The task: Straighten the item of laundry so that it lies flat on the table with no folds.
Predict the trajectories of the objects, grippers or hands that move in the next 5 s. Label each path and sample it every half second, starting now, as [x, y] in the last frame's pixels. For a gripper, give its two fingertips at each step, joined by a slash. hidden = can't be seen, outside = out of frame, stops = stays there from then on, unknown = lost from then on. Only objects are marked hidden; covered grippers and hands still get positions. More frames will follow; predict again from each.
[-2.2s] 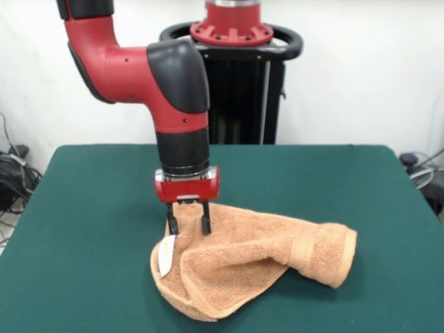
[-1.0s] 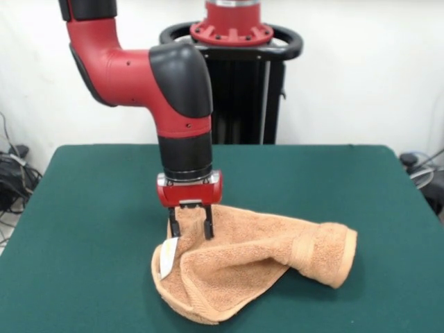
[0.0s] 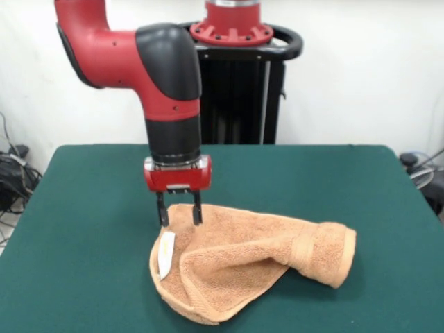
gripper: [199, 224]/[175, 226] [186, 209]/[162, 211] [196, 227]/[173, 228] [189, 230]/[166, 231] [188, 229]/[164, 230] [168, 216]/[145, 216] [169, 215]/[146, 215] [177, 219]/[154, 219] [178, 215]/[156, 215] [189, 208]/[167, 208] [189, 209]/[167, 209]

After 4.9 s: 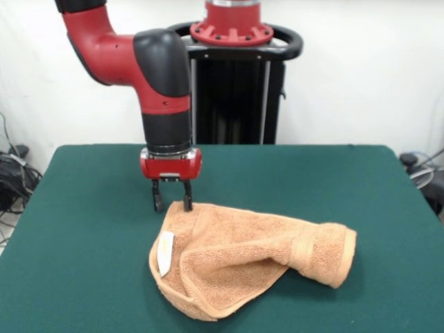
peach towel: [241, 255] [241, 255] [238, 254] [237, 254] [236, 254] [236, 253] [235, 253] [235, 252] [232, 248] [225, 238] [215, 222]
gripper: [189, 209]/[167, 209] [189, 209]/[167, 210] [176, 211]/[172, 211] [174, 211]/[173, 211] [174, 211]/[173, 211] [173, 210]/[172, 210] [173, 209]/[172, 209] [173, 207]/[173, 207] [171, 204]/[171, 204] [162, 194]/[161, 194] [144, 173]/[144, 173]

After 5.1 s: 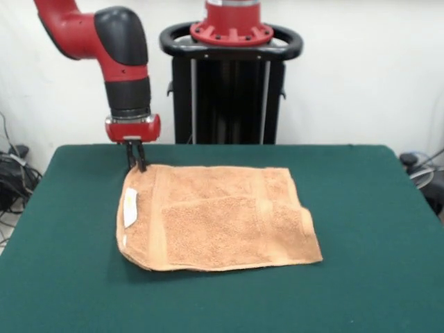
peach towel: [213, 219] [203, 210] [197, 207] stops
gripper: [144, 172]/[143, 172] [140, 161]/[140, 161] [139, 154]/[139, 154] [140, 155]/[140, 155] [151, 156]/[132, 156] [153, 154]/[134, 154] [145, 130]/[125, 129] [139, 122]/[118, 120] [176, 140]/[157, 139] [169, 151]/[169, 151] [167, 169]/[167, 169]

